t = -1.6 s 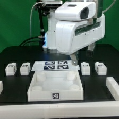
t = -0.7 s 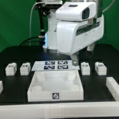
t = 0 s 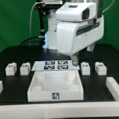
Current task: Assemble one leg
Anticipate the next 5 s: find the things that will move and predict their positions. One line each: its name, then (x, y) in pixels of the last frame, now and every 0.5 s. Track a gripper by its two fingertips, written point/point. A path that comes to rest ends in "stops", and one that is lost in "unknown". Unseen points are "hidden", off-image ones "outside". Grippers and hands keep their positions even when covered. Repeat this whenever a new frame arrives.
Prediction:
white square tabletop: (56, 86) (56, 86) (56, 86) (56, 86) (56, 86) (57, 87) (64, 89) (81, 91) (86, 92) (85, 92) (85, 92)
gripper: (78, 64)/(88, 57) (72, 64)/(80, 57) (58, 72)/(57, 65) (58, 80)/(58, 71) (58, 77)/(58, 74) (58, 76)/(58, 75) (61, 76)/(61, 76) (81, 79)/(80, 79) (83, 80)/(83, 80) (82, 82)/(81, 78) (83, 85)/(80, 76)

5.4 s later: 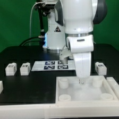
white table leg with tags: (101, 69) (101, 69) (101, 69) (101, 69) (101, 69) (101, 69) (101, 69) (101, 69) (104, 69) (103, 67) (103, 56)
gripper: (82, 84)/(80, 76) (92, 66)/(95, 61) (94, 64)/(107, 60) (97, 64)/(114, 61) (96, 63)/(113, 61) (95, 64)/(112, 63) (95, 67)/(111, 66) (95, 68)/(110, 67) (99, 68)/(106, 68) (99, 68)/(106, 67) (97, 57)/(105, 56)

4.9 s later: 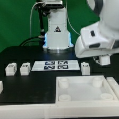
white table leg with tags: (103, 59) (103, 45) (102, 50) (107, 56) (109, 66) (110, 77) (110, 81) (108, 82) (107, 83) (107, 84) (107, 84)
gripper: (98, 59)/(105, 58) (96, 45)/(104, 44) (96, 48)/(105, 46) (102, 55)/(112, 54) (98, 65)/(108, 64) (104, 77)/(114, 76) (105, 80)/(115, 79) (102, 81)/(112, 80) (101, 85)/(111, 83) (99, 86)/(113, 83) (95, 87)/(117, 83)

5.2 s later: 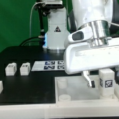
white square tabletop: (84, 92) (84, 92) (84, 92) (84, 92) (86, 92) (87, 92) stops
white table leg with tags: (107, 84) (107, 84) (107, 84) (107, 84) (108, 85) (109, 85) (110, 85) (110, 85) stops
gripper: (94, 87)/(117, 83) (97, 76)/outside (100, 79)/outside (102, 81)/(117, 77) (104, 81)/(115, 79) (103, 80)/(114, 82) (104, 79)/(111, 82) (102, 79)/(118, 84) (99, 81)/outside (102, 82)/outside (106, 80)/(118, 81)

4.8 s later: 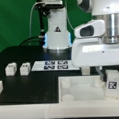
gripper: (107, 81)/outside (107, 80)/(116, 82) (107, 80)/(114, 84) (99, 81)/outside (98, 83)/outside (104, 82)/(117, 81) (108, 81)/(115, 84) (107, 81)/(114, 86) (100, 81)/outside (98, 81)/outside (105, 81)/(117, 81)

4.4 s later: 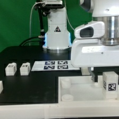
white square tabletop: (87, 92) (87, 92) (87, 92) (87, 92) (87, 92) (87, 92) (87, 92) (87, 92) (87, 90) (86, 91) (85, 91)
gripper: (98, 81)/outside (105, 81)/(117, 81) (108, 80)/(116, 84) (110, 80)/(114, 85) (106, 78)/outside (99, 83)/outside (103, 83)/outside (109, 82)/(117, 86) (114, 82)/(114, 87) (113, 81)/(112, 88) (115, 69)/(115, 79)

